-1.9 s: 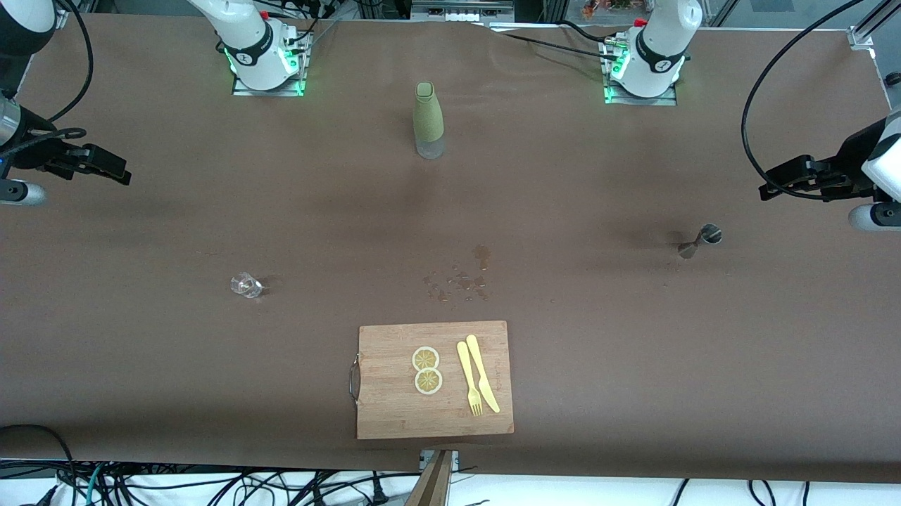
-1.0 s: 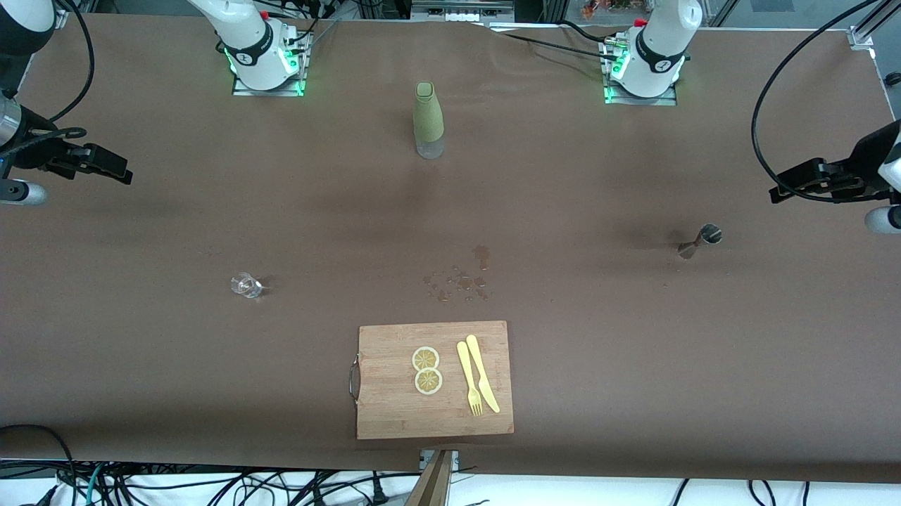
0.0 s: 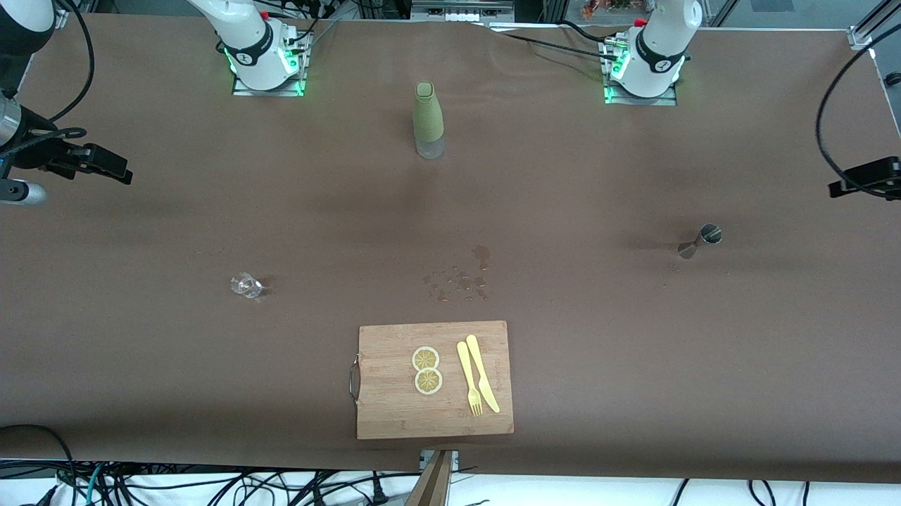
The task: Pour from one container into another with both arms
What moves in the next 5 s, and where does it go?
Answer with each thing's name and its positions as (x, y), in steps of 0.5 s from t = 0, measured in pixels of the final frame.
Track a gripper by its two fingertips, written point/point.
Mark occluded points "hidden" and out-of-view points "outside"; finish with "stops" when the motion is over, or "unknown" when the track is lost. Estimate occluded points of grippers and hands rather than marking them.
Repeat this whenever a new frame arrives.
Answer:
small clear glass: (246, 285) (246, 285) (246, 285) (246, 285) (246, 285) (246, 285) (246, 285) (246, 285) (246, 277) (260, 274) (290, 276)
robot's left gripper: (835, 190)/(886, 193) (887, 170)/outside (885, 168)/(900, 202) (825, 182)/(830, 221) (772, 191)/(774, 229) (730, 207)/(732, 243) (709, 215)/(711, 251) (699, 220)/(701, 256) (696, 221)/(698, 256) (693, 224)/(694, 253) (689, 233)/(689, 242)
robot's right gripper: (74, 174)/(126, 179) (78, 177)/(130, 180) (69, 190)/(115, 176) (97, 216)/(126, 184) (152, 269)/(166, 229) (201, 298)/(211, 260) (243, 299)/(251, 263) (259, 297)/(265, 263) (267, 286)/(270, 272) (280, 279)/(281, 273) (313, 280)/(313, 273)

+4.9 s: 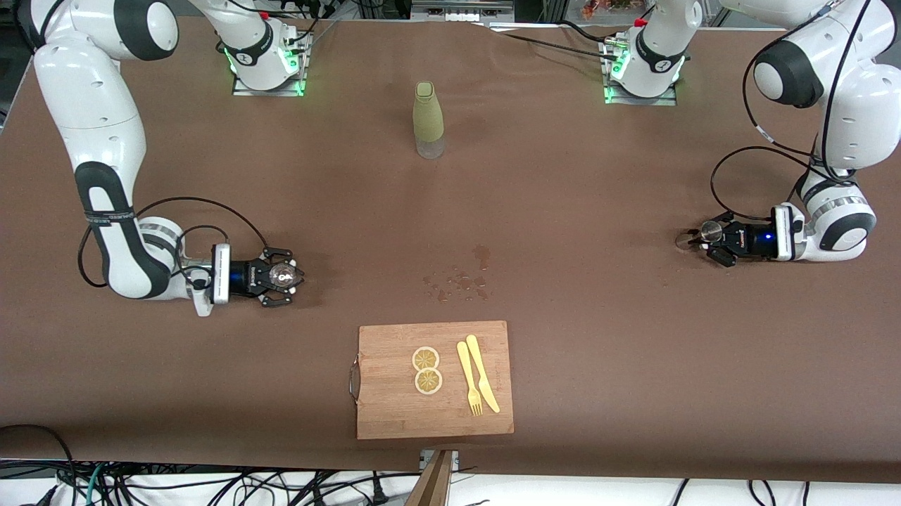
small clear glass: (284, 275) (313, 280) (358, 281) (400, 293) (443, 295) (487, 278) (490, 274) (492, 273) stops
metal jigger: (698, 236) (702, 243) (672, 251) (614, 269) (555, 276) (509, 274) stops
robot's left gripper: (689, 233)/(689, 242) (692, 241)/(693, 249) (665, 247)/(664, 255) (608, 265)/(607, 274) (544, 273)/(543, 282) (500, 270)/(499, 279) stops
robot's right gripper: (308, 280)/(309, 273) (333, 283)/(332, 276) (384, 278)/(382, 271) (420, 296)/(420, 289) (462, 306)/(464, 299) (497, 295)/(499, 288) (500, 290)/(502, 284) (497, 291)/(499, 285) stops

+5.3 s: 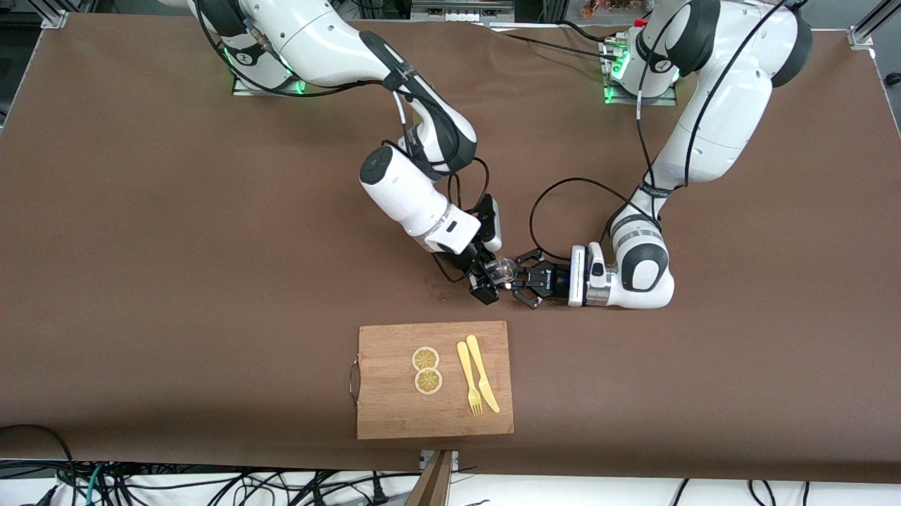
small clear glass: (498, 270) (498, 270) (497, 271) (493, 274) (490, 275) (460, 287) (401, 306) (318, 318) (268, 307) (254, 300) (248, 294)
metal jigger: (503, 274) (503, 274) (503, 274) (510, 277) (543, 281) (605, 278) (668, 265) (701, 249) (694, 248) stops
robot's left gripper: (494, 271)/(494, 280) (494, 271)/(493, 280) (494, 271)/(493, 280) (499, 274)/(498, 283) (530, 281)/(529, 290) (598, 280)/(598, 289) (664, 262)/(665, 270) (691, 247)/(692, 255) (684, 246)/(684, 254) (681, 243)/(682, 258) (704, 237)/(708, 271)
robot's right gripper: (501, 295)/(501, 290) (502, 295)/(501, 290) (499, 296)/(499, 290) (498, 296)/(499, 290) (499, 294)/(502, 288) (479, 301)/(482, 294) (416, 318)/(417, 310) (337, 324)/(339, 318) (287, 315)/(289, 308) (270, 302)/(271, 296) (271, 303)/(273, 291)

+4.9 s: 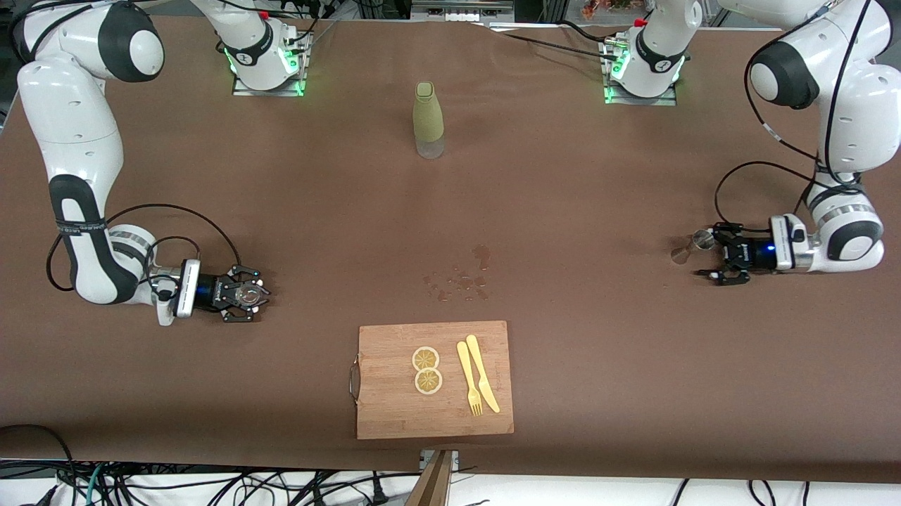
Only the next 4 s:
robot's left gripper: (694, 238)/(697, 271) (764, 228)/(767, 264) (820, 231)/(833, 263) (830, 235)/(862, 259) (806, 214)/(858, 239) (839, 205)/outside (781, 193)/(842, 200) stops
robot's right gripper: (272, 301)/(273, 293) (259, 310)/(264, 277) (250, 304)/(255, 268) (234, 294)/(238, 258) (204, 293)/(207, 256) (160, 288)/(167, 252) (131, 268)/(150, 239) (91, 231)/(128, 209) (58, 170)/(113, 168)

